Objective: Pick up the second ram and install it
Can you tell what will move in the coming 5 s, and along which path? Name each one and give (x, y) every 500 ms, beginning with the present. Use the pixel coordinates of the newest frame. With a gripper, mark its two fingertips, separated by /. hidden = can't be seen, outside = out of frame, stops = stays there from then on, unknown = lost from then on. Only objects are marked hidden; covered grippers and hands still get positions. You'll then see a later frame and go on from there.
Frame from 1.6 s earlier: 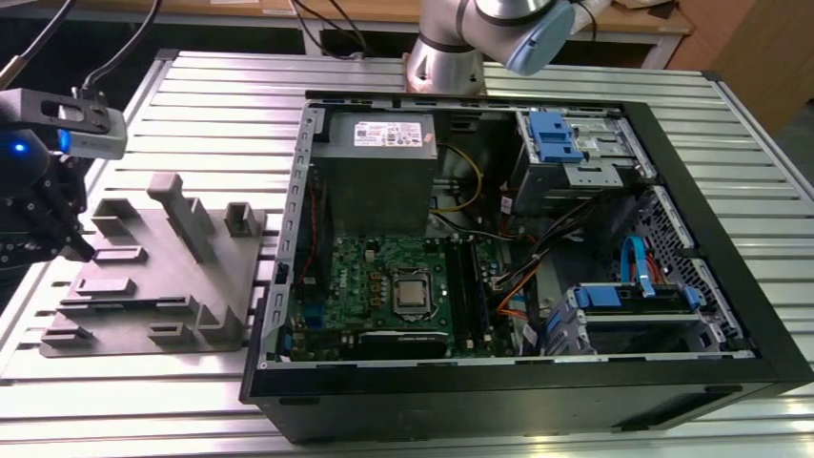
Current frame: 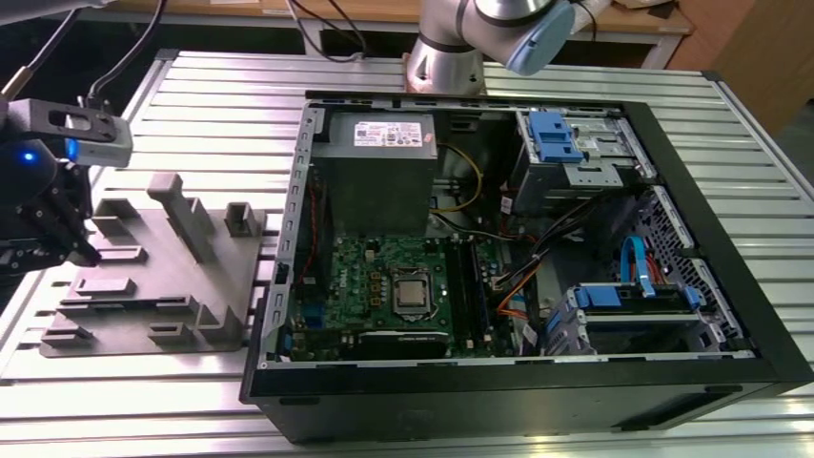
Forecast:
gripper: (89, 275)/(89, 275) (92, 277)/(92, 277) (96, 280)/(96, 280) (97, 283)/(97, 283) (99, 286)/(99, 286) (101, 290)/(101, 290) (103, 293)/(103, 293) (105, 296)/(105, 296) (107, 299)/(107, 299) (109, 303)/(109, 303) (111, 306)/(111, 306)

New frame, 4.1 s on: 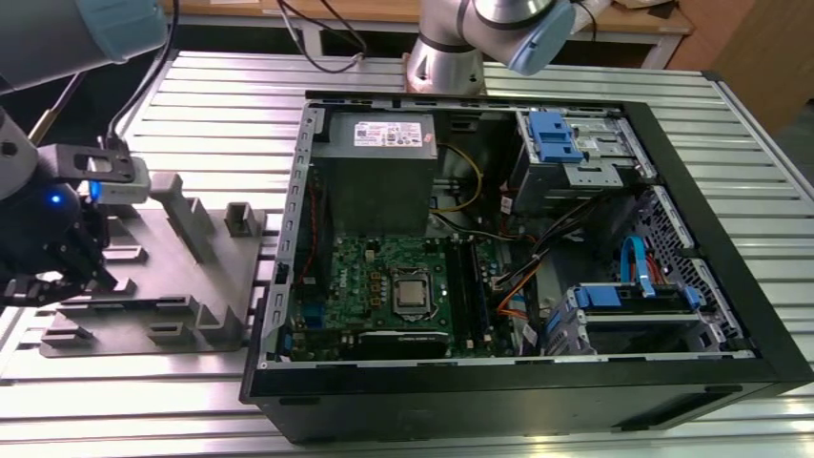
gripper: (107, 300)/(107, 300) (110, 304)/(110, 304) (111, 306)/(111, 306) (111, 309)/(111, 309) (113, 310)/(113, 310) (113, 310)/(113, 310) (113, 310)/(113, 310) (116, 303)/(110, 317) stops

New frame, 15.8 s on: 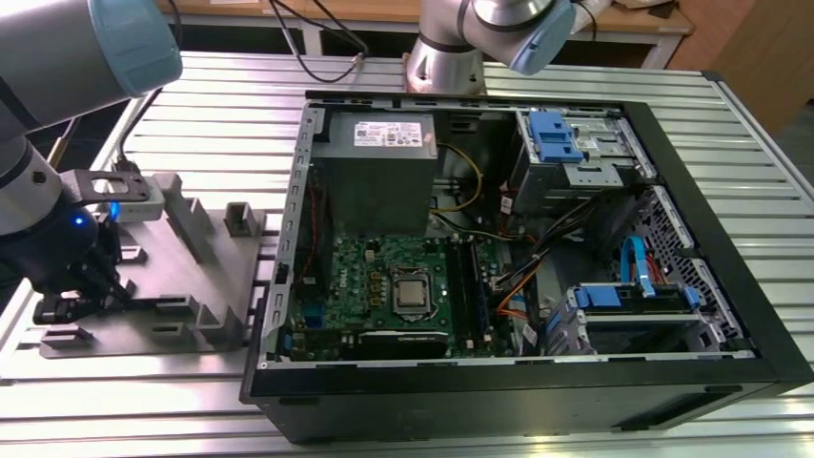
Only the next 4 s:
black RAM stick: (123, 304) (123, 304) (119, 301) (118, 300) (116, 299) (112, 294) (107, 289) (101, 283) (95, 277)
gripper: (122, 314)/(122, 314) (121, 314)/(121, 314) (117, 311)/(117, 311) (117, 310)/(117, 310) (116, 309)/(116, 309) (111, 305)/(111, 305) (104, 299)/(104, 299) (98, 294)/(98, 294) (91, 288)/(91, 288)

